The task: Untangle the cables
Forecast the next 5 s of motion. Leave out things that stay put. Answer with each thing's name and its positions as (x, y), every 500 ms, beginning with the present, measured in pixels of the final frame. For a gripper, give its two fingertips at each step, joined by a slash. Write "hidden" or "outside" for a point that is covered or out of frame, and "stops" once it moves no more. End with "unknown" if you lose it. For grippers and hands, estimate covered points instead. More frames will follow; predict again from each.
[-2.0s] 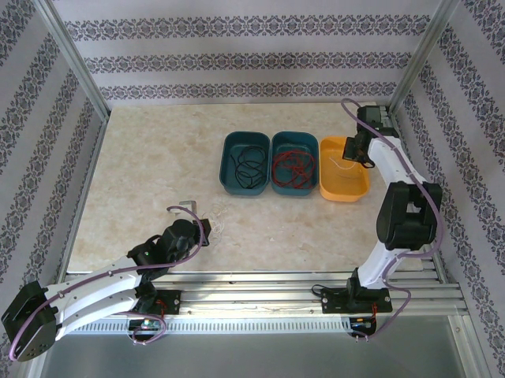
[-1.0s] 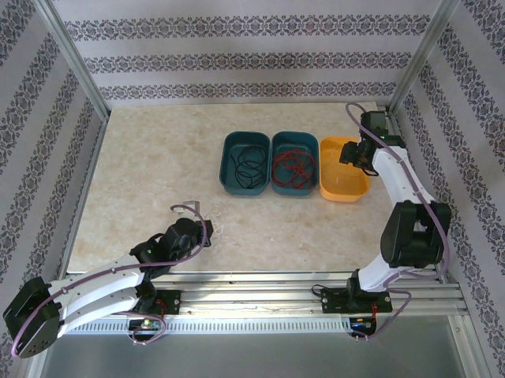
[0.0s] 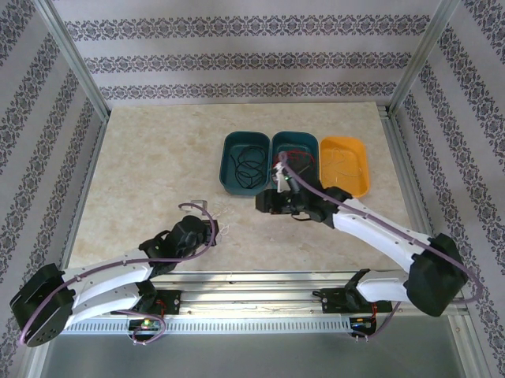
thin white cable: (221, 229) (225, 225) (226, 224) (226, 224) (227, 224) (228, 224) (232, 223) (249, 198) (305, 161) (345, 155) (337, 176)
robot's left gripper: (216, 222)/(216, 222) (220, 219)/(220, 219) (222, 219)/(222, 219) (222, 218)/(222, 218) (221, 216)/(221, 216) (222, 217)/(222, 217) (221, 217)/(223, 217) (214, 215)/(226, 215) (205, 219)/(229, 218) stops
robot's right gripper: (257, 202)/(265, 202) (238, 217)/(245, 217) (231, 213)/(238, 213) (230, 209)/(237, 210) (232, 211)/(239, 210) (229, 215)/(236, 213) (233, 215)/(234, 214) (253, 195)/(253, 195) (309, 165)/(309, 165) (352, 158)/(353, 159) (348, 163)/(353, 165)

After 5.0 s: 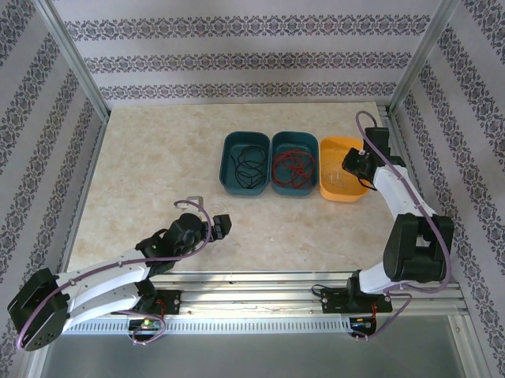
thin white cable: (214, 222) (214, 222) (214, 222) (214, 222) (214, 222) (217, 223) (223, 219) (230, 212) (240, 199) (263, 183) (304, 161)
robot's left gripper: (202, 218)/(226, 216) (201, 218)/(225, 217) (181, 225)/(207, 217) (168, 229)/(191, 216) (169, 233)/(192, 219) stops
robot's right gripper: (348, 163)/(353, 166) (345, 158)/(354, 162) (310, 164)/(322, 167) (246, 205)/(260, 201) (224, 222)/(237, 217) (225, 226)/(226, 225) (229, 209)/(229, 209) (236, 199)/(236, 199) (248, 189)/(248, 189) (268, 176)/(268, 176) (316, 155)/(316, 155)

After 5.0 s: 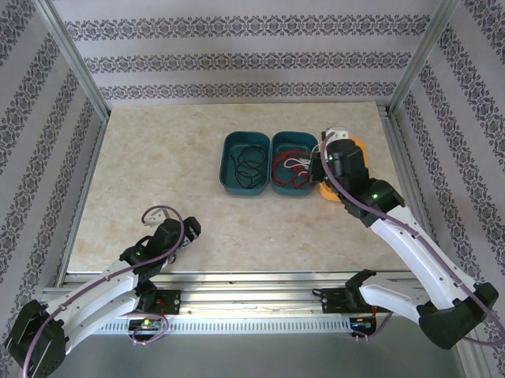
thin white cable: (304, 161) (331, 155) (339, 150) (341, 159) (341, 168) (339, 172) stops
robot's left gripper: (170, 236)/(193, 223) (172, 235)/(194, 222) (175, 236)/(197, 223) (176, 236)/(198, 223) (176, 236)/(198, 223) (177, 233)/(199, 221) (178, 229)/(200, 218) (170, 217)/(196, 209) (147, 187)/(179, 186) (138, 188)/(166, 186) (145, 185)/(172, 183)
robot's right gripper: (315, 155)/(315, 155) (345, 140)/(345, 140) (353, 134)/(353, 134) (353, 141)/(353, 141) (354, 154)/(355, 155) (351, 167)/(354, 168) (353, 160)/(363, 163) (341, 175)/(369, 183) (347, 173)/(376, 181) (344, 175)/(373, 180) (341, 171)/(370, 175)

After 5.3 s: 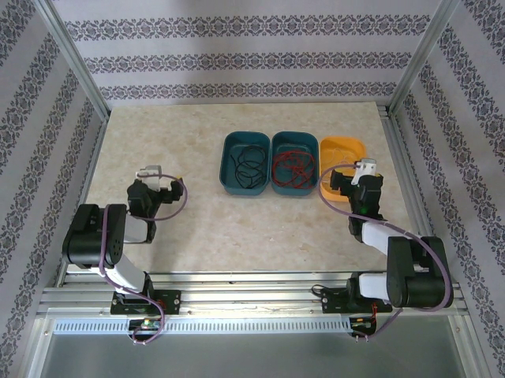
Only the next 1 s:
robot's right gripper: (340, 169)/(368, 173) (332, 174)/(359, 177) (328, 169)/(355, 170)

